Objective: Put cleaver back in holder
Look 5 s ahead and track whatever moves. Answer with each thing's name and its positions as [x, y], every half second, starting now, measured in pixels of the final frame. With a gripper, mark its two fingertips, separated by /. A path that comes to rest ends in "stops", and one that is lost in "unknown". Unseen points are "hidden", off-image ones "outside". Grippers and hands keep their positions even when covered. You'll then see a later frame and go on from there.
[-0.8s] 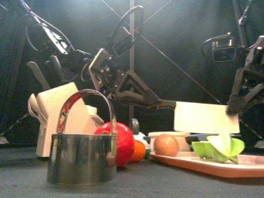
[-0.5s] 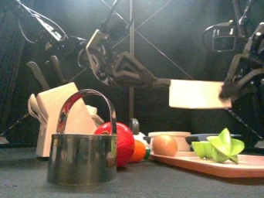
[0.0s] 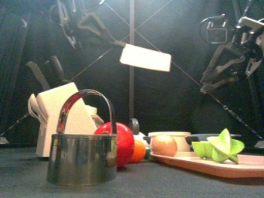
cleaver with black handle: [140, 55] [95, 60] [56, 55] [37, 59] [23, 63] [23, 68] [25, 69] [29, 73] [33, 77] [37, 82] [41, 86]
wooden knife block: [65, 121] [65, 121] [65, 121] [65, 121] [65, 121] [65, 121] [65, 121] [67, 121] [70, 121] stops
left gripper: [115, 41]/[112, 44] [77, 41]/[74, 43] [42, 30]/[38, 32] [25, 29]/[21, 31] [12, 30]/[7, 31] [11, 35]/[7, 36] [15, 37]/[11, 39] [21, 42]/[16, 45] [27, 48]/[22, 50] [32, 53]/[26, 55] [36, 57]/[31, 59]
right gripper: [201, 82]/[202, 91] [175, 94]/[179, 102] [152, 100]/[158, 107] [128, 108]/[133, 113] [107, 115]/[111, 119] [101, 121]/[106, 125] [100, 121]/[105, 125] [98, 120]/[103, 125] [95, 119]/[101, 124] [92, 117]/[98, 124] [92, 117]/[98, 124]

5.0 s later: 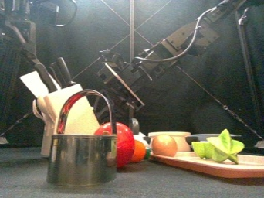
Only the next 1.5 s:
cleaver with black handle: [41, 86] [42, 87] [50, 93] [54, 97]
left gripper: [36, 57]/[31, 59] [40, 58]/[34, 63] [45, 62]/[39, 66] [48, 64]/[42, 68]

